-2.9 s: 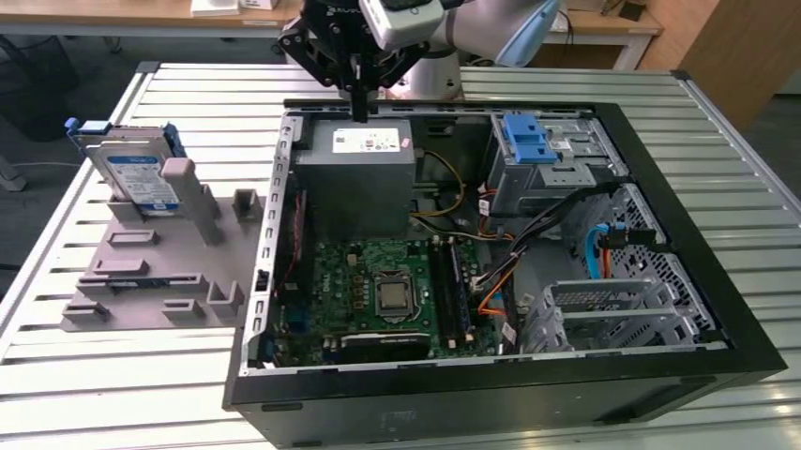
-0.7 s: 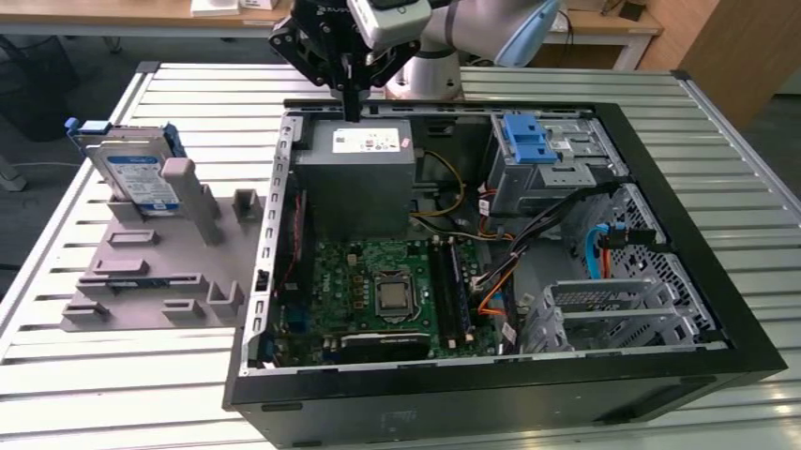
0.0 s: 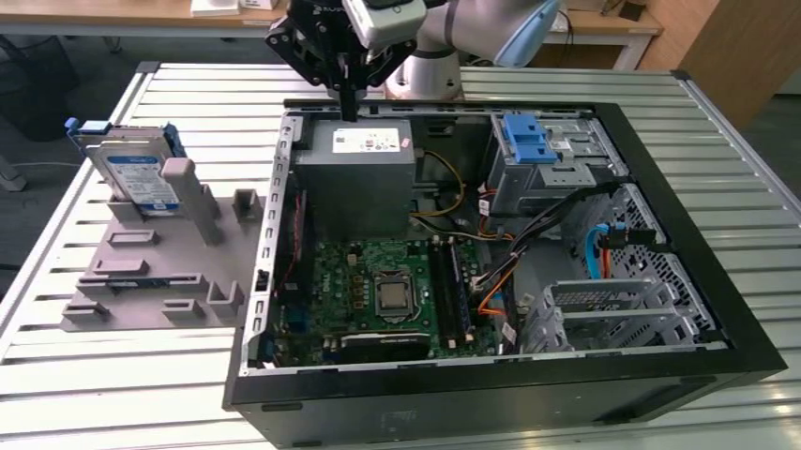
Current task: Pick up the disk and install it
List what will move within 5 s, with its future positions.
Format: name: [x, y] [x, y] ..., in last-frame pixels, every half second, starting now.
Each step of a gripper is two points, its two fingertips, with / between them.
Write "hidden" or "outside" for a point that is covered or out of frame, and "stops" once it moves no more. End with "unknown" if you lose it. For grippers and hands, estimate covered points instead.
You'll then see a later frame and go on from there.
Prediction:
gripper: [354, 118]/[353, 118] [352, 118]/[351, 118] [349, 117]/[348, 117] [346, 116]/[345, 116] [343, 116]/[342, 116] [341, 115]/[340, 115] [339, 115]/[338, 115] [338, 115]/[337, 115] [336, 115]/[335, 115] [332, 115]/[331, 115] [329, 114]/[328, 114]

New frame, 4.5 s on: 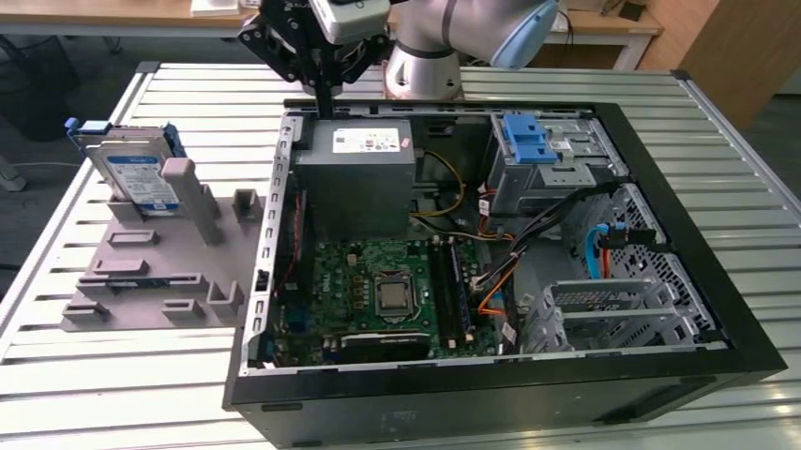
gripper: [332, 115]/[331, 115] [329, 114]/[328, 114] [326, 114]/[325, 114] [324, 114]/[323, 114] [320, 113]/[319, 113] [317, 112]/[316, 112] [315, 112]/[314, 112] [312, 112]/[311, 112] [308, 112]/[307, 112] [303, 112]/[303, 111] [299, 111]/[298, 111]

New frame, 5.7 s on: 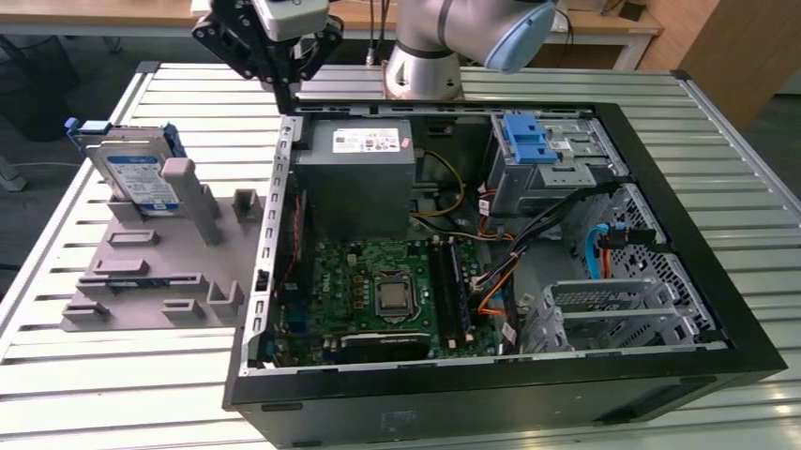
gripper: [293, 111]/[292, 111] [290, 111]/[289, 111] [286, 111]/[285, 111] [281, 111]/[280, 111] [276, 111]/[275, 111] [270, 109]/[269, 109] [265, 109]/[264, 109] [262, 109]/[261, 109] [258, 109]/[257, 109] [254, 109]/[253, 109] [249, 109]/[248, 109]

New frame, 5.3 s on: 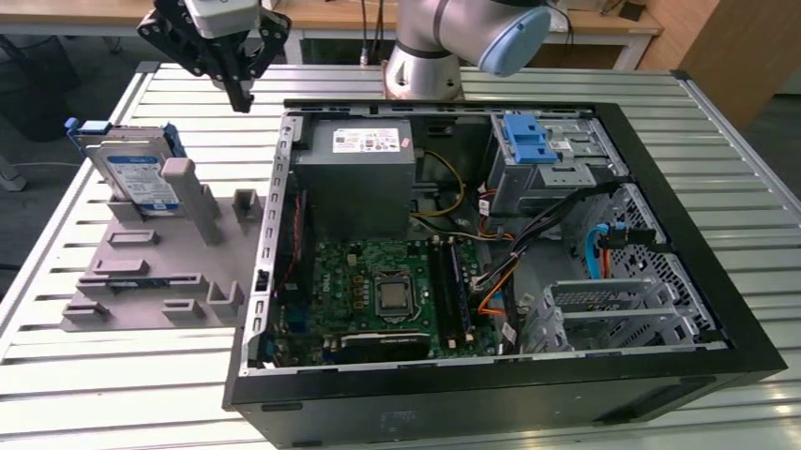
gripper: [248, 109]/[247, 109] [248, 109]/[247, 109] [248, 109]/[247, 109] [247, 107]/[246, 107] [244, 105]/[243, 105] [239, 104]/[238, 104] [233, 104]/[232, 104] [228, 103]/[227, 103] [223, 103]/[222, 103] stops

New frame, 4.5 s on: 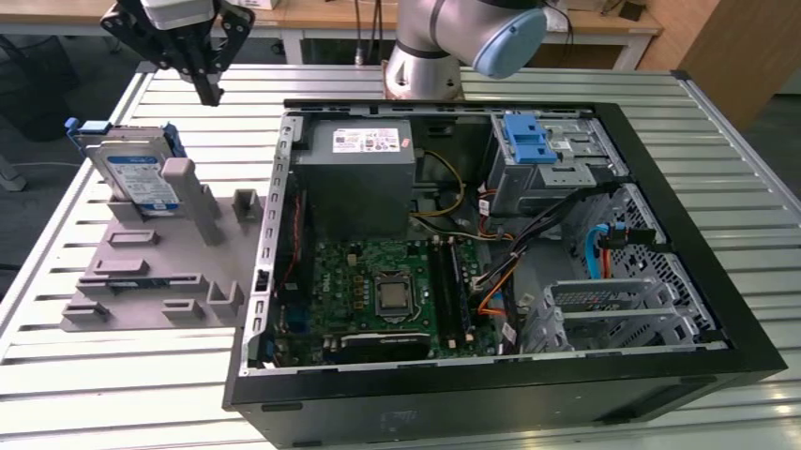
gripper: [217, 103]/[216, 103] [217, 103]/[216, 103] [215, 103]/[214, 103] [211, 103]/[210, 103] [206, 103]/[205, 103] [202, 103]/[201, 103] [198, 103]/[197, 103] [194, 103]/[193, 103] [190, 103]/[189, 103] [185, 103]/[184, 103] [181, 103]/[180, 103]

